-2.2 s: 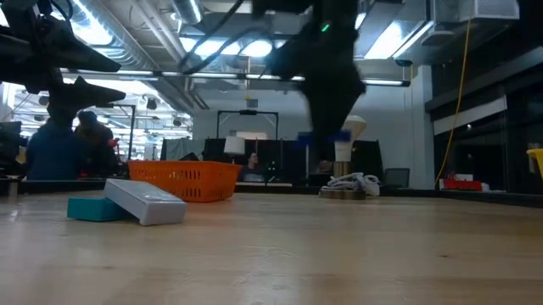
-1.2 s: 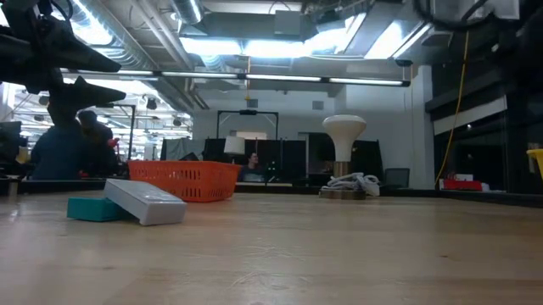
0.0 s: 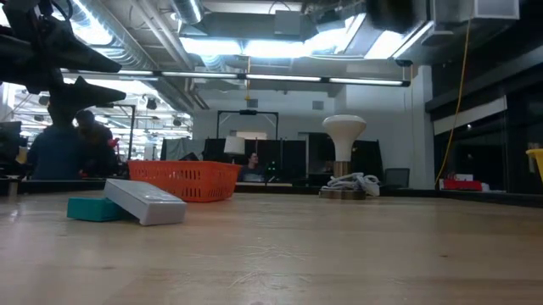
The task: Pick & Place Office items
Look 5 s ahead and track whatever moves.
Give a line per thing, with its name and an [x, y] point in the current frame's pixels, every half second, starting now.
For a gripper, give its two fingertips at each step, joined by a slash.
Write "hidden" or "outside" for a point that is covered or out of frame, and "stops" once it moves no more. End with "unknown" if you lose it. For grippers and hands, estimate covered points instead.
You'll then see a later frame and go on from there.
white box: [144, 202] [144, 202] [144, 202] [144, 202] [140, 203] [155, 202] [206, 77] hidden hidden hidden hidden
teal box: [103, 208] [103, 208] [103, 208] [104, 208] [105, 208] [112, 207] [148, 205] stops
yellow basket: [538, 163] [538, 163] [538, 163] [538, 163] [538, 163] [538, 163] [538, 163] [538, 165] [539, 167] [538, 171] [536, 176]
robot's left gripper: [126, 97]/[123, 73] [126, 98]/[123, 74] [113, 102]/[102, 72] [99, 139]/[88, 113] [98, 139]/[87, 113] [98, 140]/[88, 113] [103, 138]/[95, 112] [105, 136]/[97, 111] [106, 138]/[95, 115] [53, 164]/[28, 135] [48, 186]/[31, 160]
robot's right gripper: outside [203, 32]/[206, 38] [111, 59]/[149, 101] [113, 122]/[155, 149] [129, 196]/[174, 212] [156, 212]/[186, 220] [191, 72]/[211, 92] [423, 4]/[426, 19] outside outside outside

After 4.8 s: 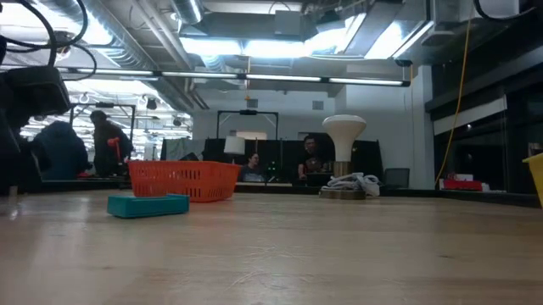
teal box: [148, 205] [148, 205] [148, 205] [148, 205] [150, 205] [155, 204] [160, 203] [160, 203] [159, 203] [268, 130] [423, 34]
robot's left gripper: [38, 186]/[16, 159] [102, 158]/[101, 132] [135, 131]/[139, 103] [170, 141]/[181, 130] [156, 179]/[181, 171] [139, 214]/[172, 217] [194, 132]/[226, 122] [160, 181]/[183, 183] [149, 212]/[176, 213] [217, 196]/[233, 188] [404, 44]/[412, 19]
robot's right gripper: outside outside [410, 32]/[443, 63] [376, 18]/[398, 43] [387, 7]/[401, 30] [393, 3]/[403, 26] outside/[399, 23] outside/[398, 22] outside/[398, 22] outside outside

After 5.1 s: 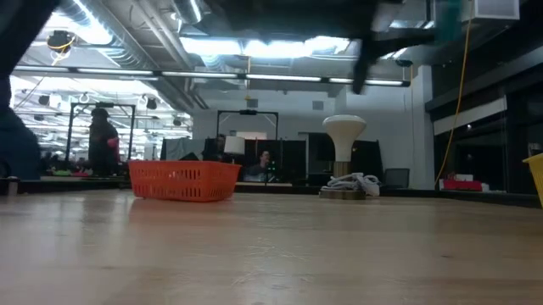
yellow basket: [536, 176] [536, 176] [538, 169] [540, 164] stops
robot's left gripper: [442, 30]/[451, 2] outside outside outside outside outside outside outside [132, 37]/outside [119, 54]/[83, 6] [120, 66]/[81, 26]
robot's right gripper: outside outside outside outside outside outside outside outside outside/[438, 20] [455, 44]/[433, 76] [460, 42]/[435, 74]

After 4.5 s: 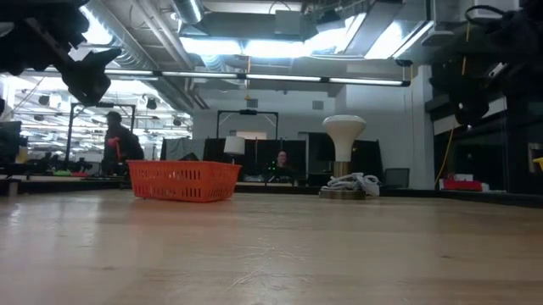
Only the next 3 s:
robot's left gripper: [119, 54]/[83, 6] [120, 66]/[81, 26] [120, 70]/[82, 31] stops

